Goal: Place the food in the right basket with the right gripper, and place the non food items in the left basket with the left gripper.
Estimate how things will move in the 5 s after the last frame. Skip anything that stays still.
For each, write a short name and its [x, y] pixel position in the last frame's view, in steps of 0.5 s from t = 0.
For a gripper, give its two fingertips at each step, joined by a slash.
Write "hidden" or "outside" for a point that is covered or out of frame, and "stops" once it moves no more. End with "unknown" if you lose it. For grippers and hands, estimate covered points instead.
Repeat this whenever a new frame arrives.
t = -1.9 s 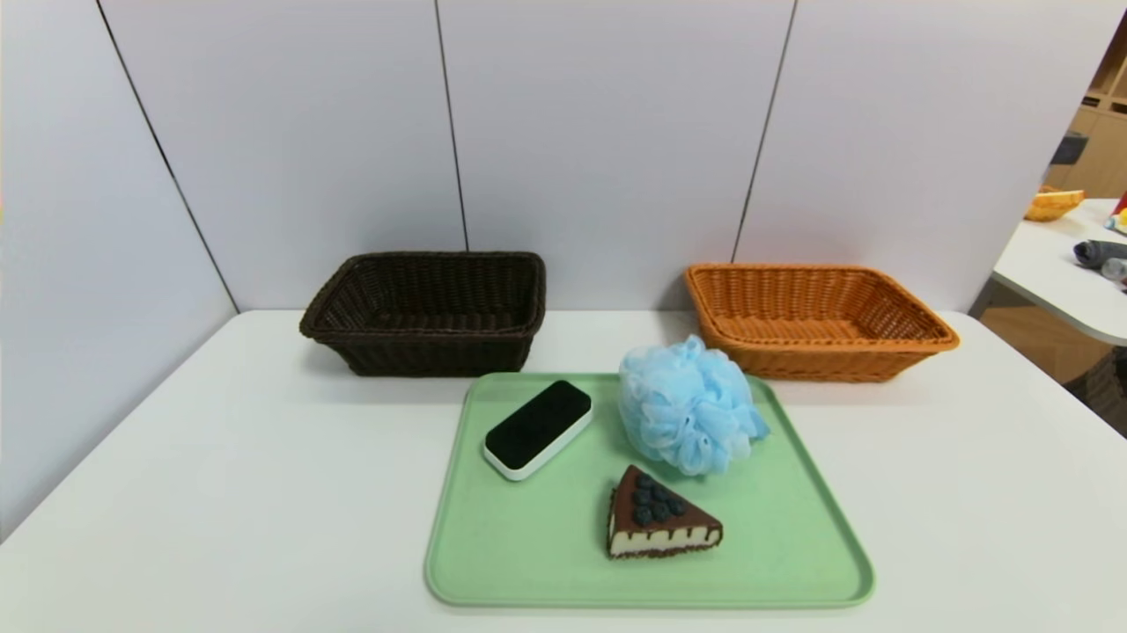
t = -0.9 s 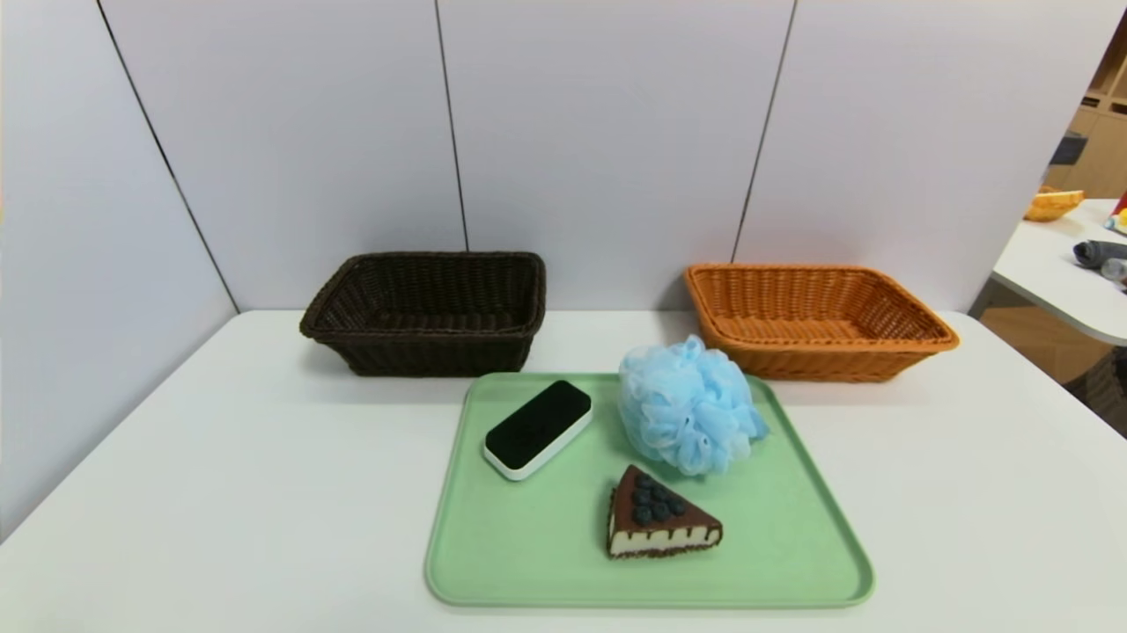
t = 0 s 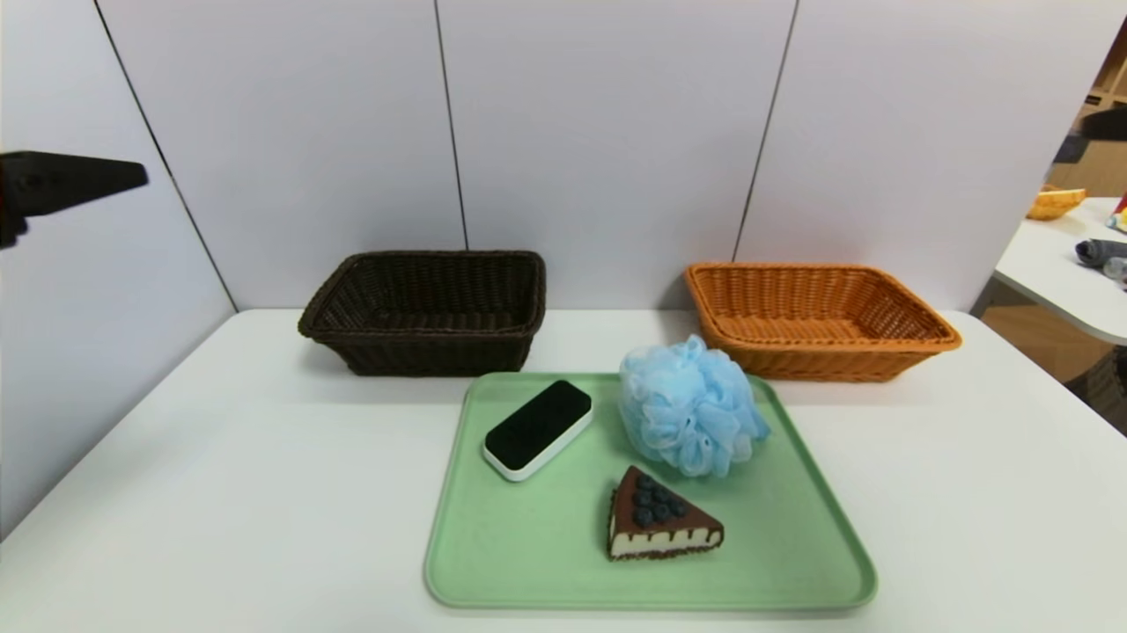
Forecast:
robot's left gripper: [7, 170]/[137, 156] [224, 266]/[333, 271] [288, 311]/[390, 325] [296, 316]/[396, 330] [295, 322]/[395, 337] [290, 335]/[390, 351] [291, 338]/[391, 354] [292, 341]/[391, 358] [291, 348]/[391, 364] stops
robot's right gripper: [1093, 107]/outside [808, 339]/[891, 306] [761, 478]/[837, 411] [710, 562]/[774, 471] [647, 572]/[711, 486] [644, 576]/[707, 492] [646, 552]/[712, 473] [628, 535]/[693, 467] [617, 552]/[681, 483] [617, 552]/[681, 485] [639, 534]/[663, 508]

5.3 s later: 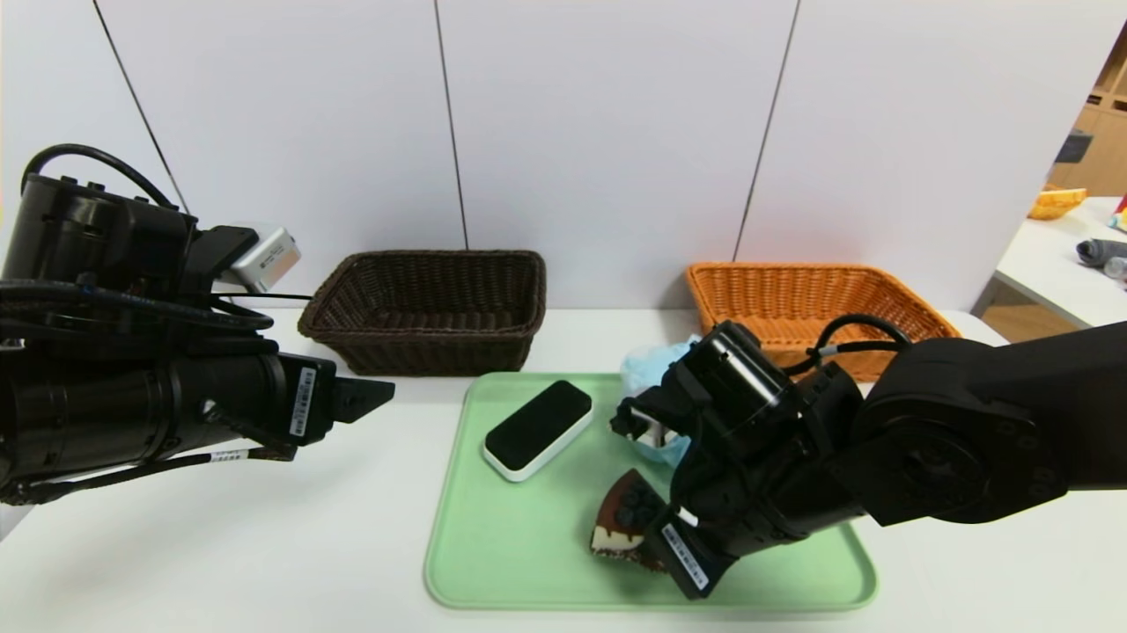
chocolate cake slice: [641, 526] [617, 529] [595, 338] [748, 176] [835, 199] [825, 241] [818, 257] [803, 287] [784, 301] [766, 314] [752, 324]
robot's left gripper: [290, 356]/[390, 373] [290, 365]/[389, 383] [290, 367]/[388, 385] [288, 373]/[387, 391] [288, 375]/[387, 393] [288, 376]/[386, 395] [288, 376]/[387, 394] [287, 375]/[385, 393] [311, 336]/[412, 357] [391, 275]/[495, 299] [491, 278]/[592, 311]
robot's right gripper: [644, 528]/[655, 516] [620, 548]/[632, 532] [598, 345]/[614, 335] [774, 150]/[791, 149] [851, 191]/[864, 192] [828, 241]/[841, 243] [831, 243]/[843, 244] [816, 238]/[862, 244] [814, 226]/[883, 234] [949, 298]/[1055, 293] outside

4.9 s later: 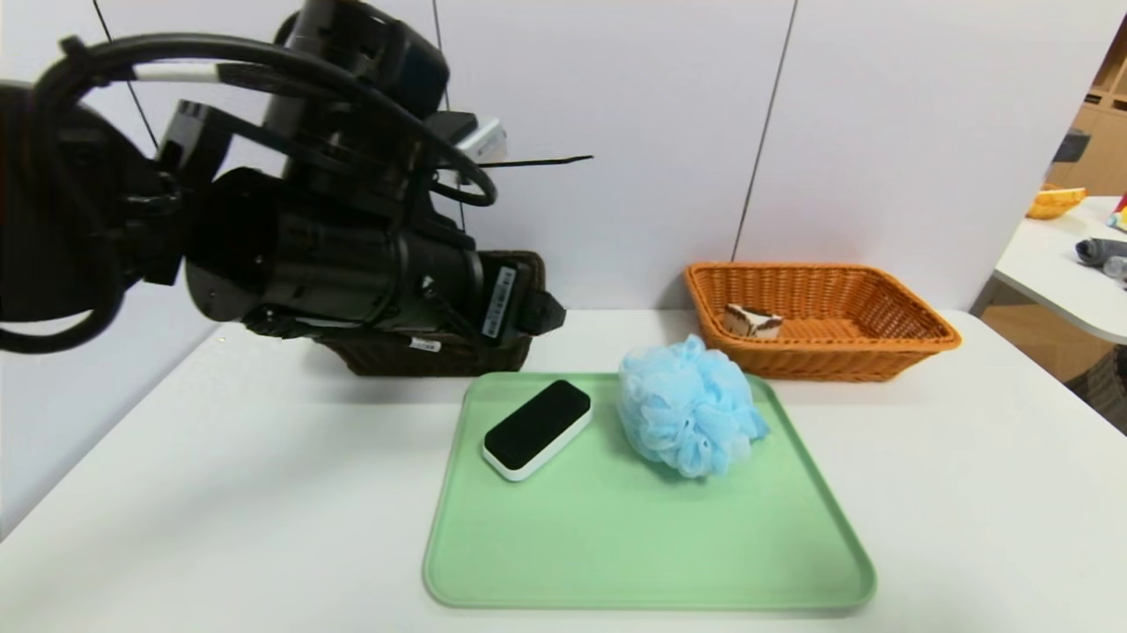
blue bath pouf: [688, 408] [688, 408] [688, 408] [688, 408] [688, 408] [690, 411] [696, 421] [702, 427] [705, 424] [710, 407] [671, 334]
robot's left gripper: [465, 271]/[567, 300] [538, 285]/[638, 324] [565, 317]/[658, 362] [610, 314]/[708, 358] [643, 338]/[739, 383] [656, 357]/[744, 401] [657, 384]/[739, 428] [658, 400]/[736, 444] [665, 403]/[723, 435] [676, 403]/[712, 421] [665, 361]/[707, 377]

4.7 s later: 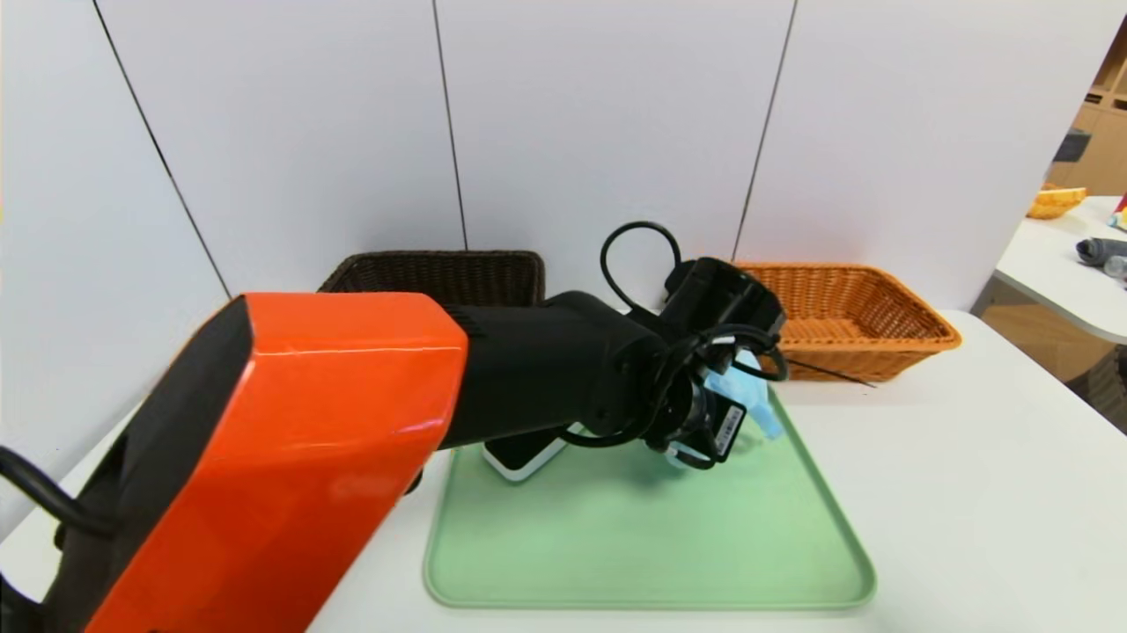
blue bath pouf: [711, 399] [651, 301] [558, 269] [456, 254] [373, 250] [405, 303] stops
robot's left gripper: [679, 394]/[715, 412] [643, 319]/[687, 332] [498, 235]/[540, 239] [382, 222]/[417, 221] [332, 246]/[387, 240] [328, 247]/[398, 240] [414, 245]/[501, 262] [457, 300]/[541, 339] [517, 350]/[593, 402] [531, 372]/[599, 425] [522, 380]/[581, 437]
robot's right gripper: outside outside [1052, 456]/outside [1030, 472]/outside [1033, 485]/outside [1029, 495]/outside [1023, 516]/outside [1015, 528]/[1125, 493] [1028, 536]/outside [1043, 561]/outside [1049, 563]/outside

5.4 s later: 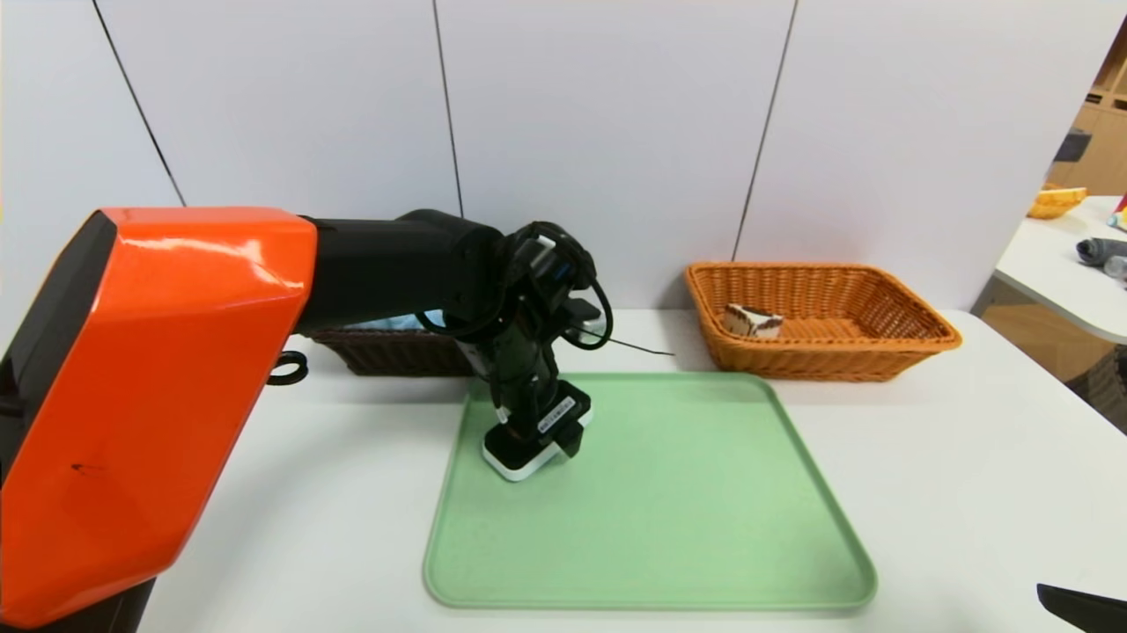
black and white eraser: [537, 429] [537, 429] [553, 433] [577, 435] [594, 393] [601, 363] [553, 320] [505, 276] [478, 265] [493, 318] [488, 320]
robot's left gripper: [523, 384]/[579, 440] [525, 392]/[576, 442] [535, 404]/[566, 434] [580, 395]/[611, 426] [596, 358]/[633, 390] [601, 324]/[642, 348] [506, 243]/[545, 253] [452, 212]/[488, 216] [451, 217]/[486, 221] [440, 219]/[498, 224] [385, 238]/[463, 247]
robot's right gripper: [1052, 568]/outside [1051, 569]/outside [1052, 569]/outside [1054, 578]/outside [1061, 579]/outside [1068, 590]/outside [1068, 597]/outside [1071, 616]/outside [1072, 616]/outside [1067, 611]/outside [1059, 551]/outside

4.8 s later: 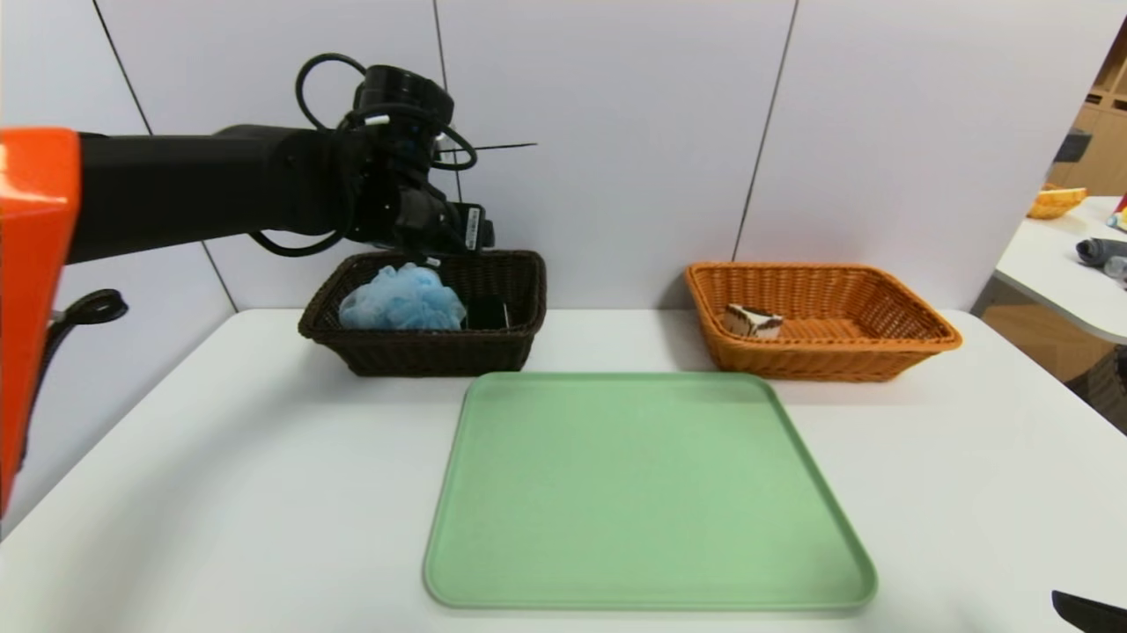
robot's left gripper: [423, 219]/[492, 224] [275, 289]/[375, 306] outside/[132, 387] outside outside outside outside outside outside outside outside
robot's right gripper: [1068, 580]/outside [1043, 547]/outside [1057, 558]/outside [1117, 575]/outside outside outside outside outside outside outside outside

